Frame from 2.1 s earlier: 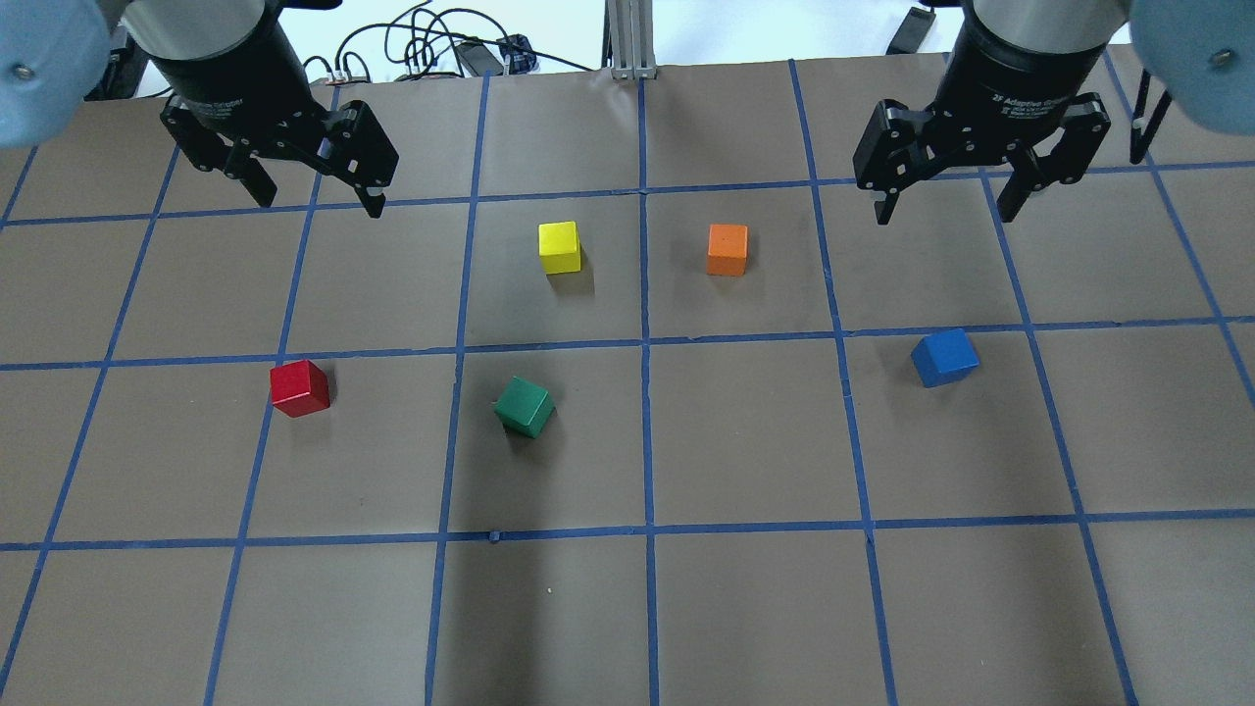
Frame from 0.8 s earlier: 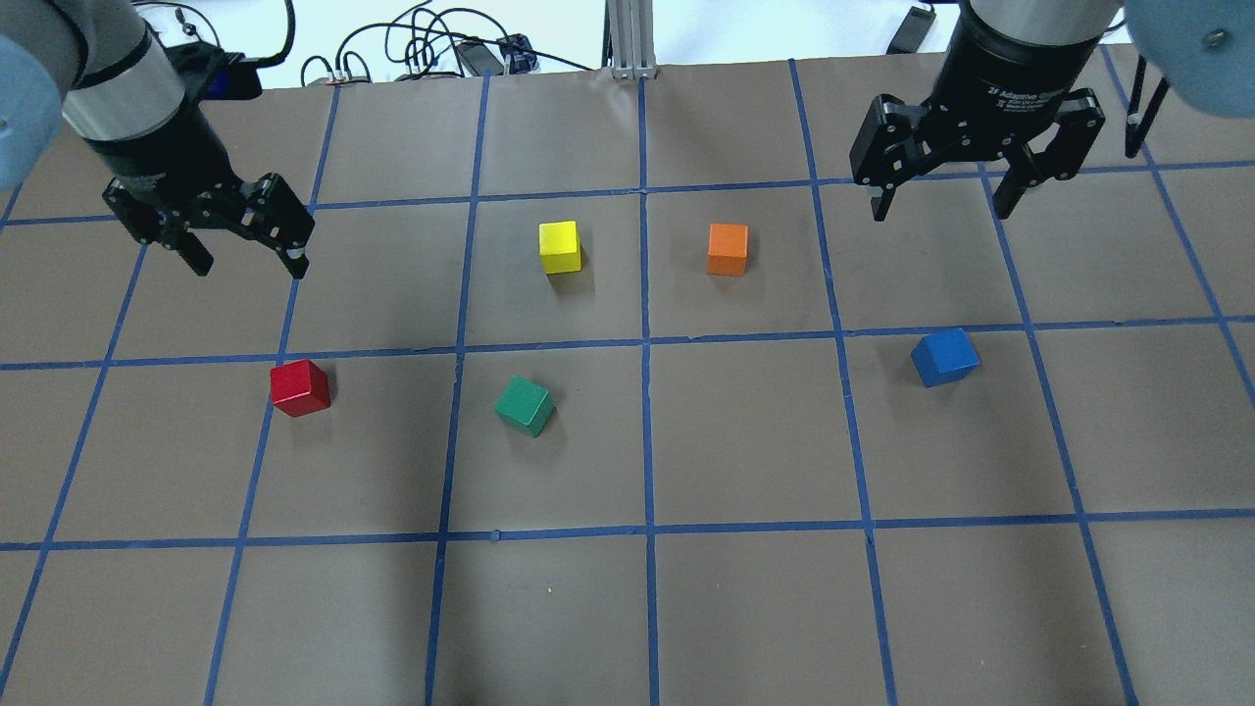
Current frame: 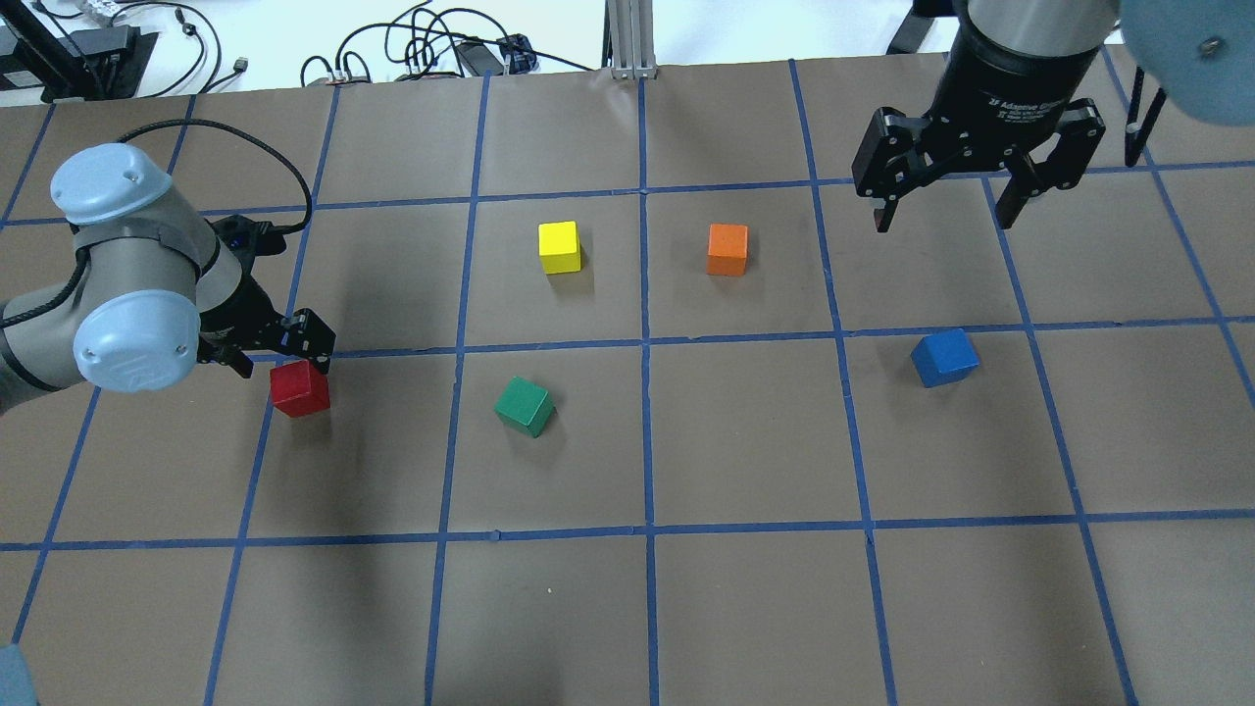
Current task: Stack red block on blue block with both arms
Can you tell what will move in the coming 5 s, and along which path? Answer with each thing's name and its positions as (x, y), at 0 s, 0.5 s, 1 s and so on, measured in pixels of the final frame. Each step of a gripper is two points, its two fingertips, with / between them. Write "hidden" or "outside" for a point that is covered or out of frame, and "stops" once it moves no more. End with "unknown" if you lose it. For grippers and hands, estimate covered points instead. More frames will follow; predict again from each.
red block: (300, 388) (301, 384) (319, 359) (461, 329) (586, 322) (642, 339) (650, 347) stops
robot's left gripper: (251, 373)/(322, 368) (262, 396)/(322, 388) (290, 363)/(331, 360) (424, 301)/(467, 298) (566, 327)/(609, 324) (625, 343)/(666, 340) (612, 340)/(671, 336) (516, 254)/(595, 252) (315, 179)/(411, 183) (293, 214)/(389, 218) (295, 218)/(390, 221)
robot's right gripper: (883, 224)/(995, 221) (888, 234)/(1001, 231) (889, 239)/(1002, 235) (887, 239)/(1001, 236) (888, 240)/(1001, 236) (888, 247)/(1000, 243) (887, 249)/(999, 245) (883, 245)/(994, 243) (864, 243)/(968, 241) (838, 211)/(932, 209) (789, 207)/(876, 201)

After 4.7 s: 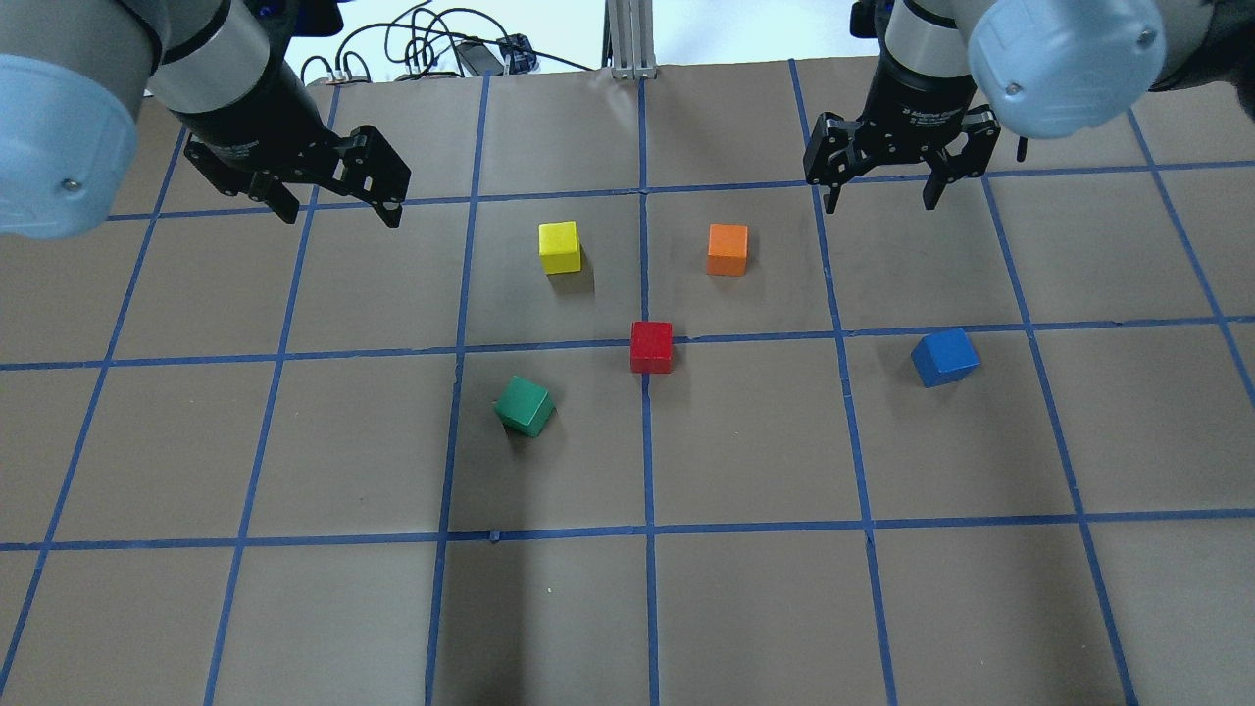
red block: (651, 347) (651, 347) (651, 347) (651, 347) (651, 347) (651, 347) (651, 347) (651, 347) (648, 346) (665, 321) (758, 288)
robot's right gripper: (830, 206)/(921, 203) (772, 212)/(858, 205) (708, 224)/(788, 214) (661, 254)/(736, 243) (656, 281)/(727, 270) (629, 295)/(699, 294) (624, 329)/(693, 333) (628, 341)/(693, 347) (631, 342)/(671, 347) (639, 317)/(680, 322) (736, 285)/(781, 289)

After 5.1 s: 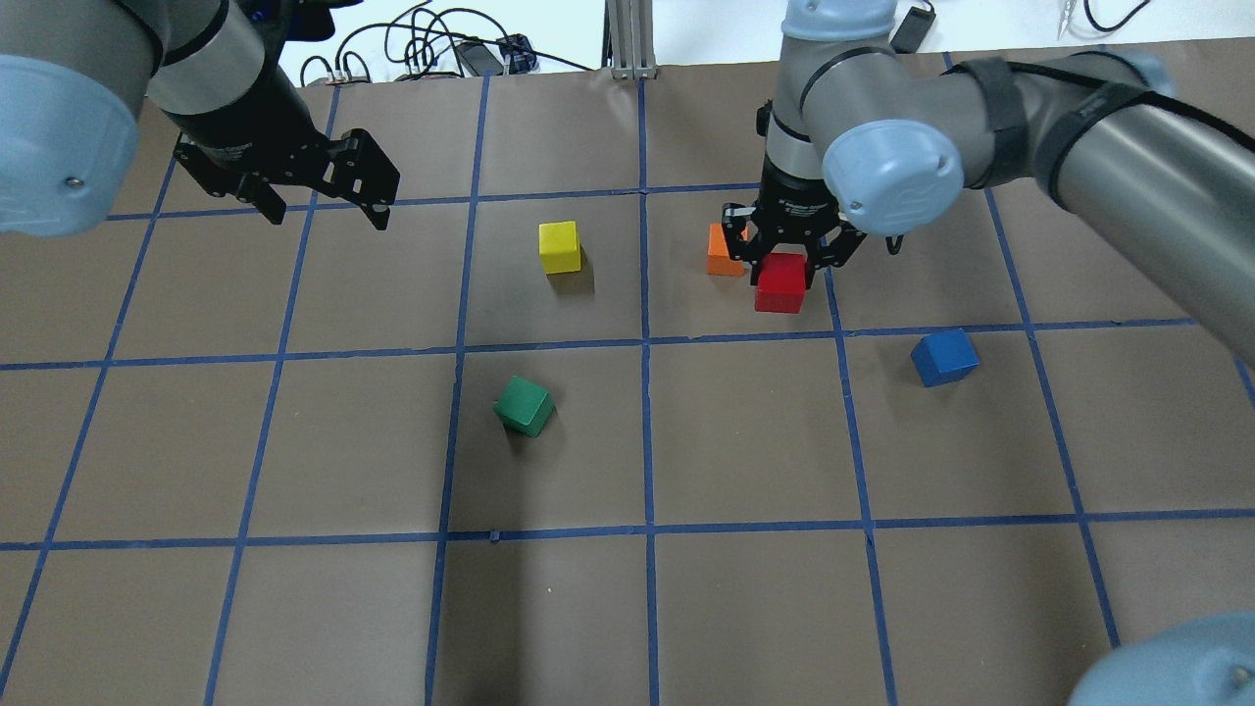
red block: (780, 282) (859, 281) (916, 299) (958, 316) (960, 327) (962, 337) stops
robot's right gripper: (756, 280)/(802, 284) (839, 277)/(885, 275) (901, 299)/(945, 291) (943, 319)/(985, 311) (945, 335)/(987, 327) (944, 337)/(985, 328) (943, 342)/(984, 333) (936, 340)/(996, 327) (952, 301)/(1029, 286) (953, 253)/(1047, 238) (900, 241)/(999, 227)

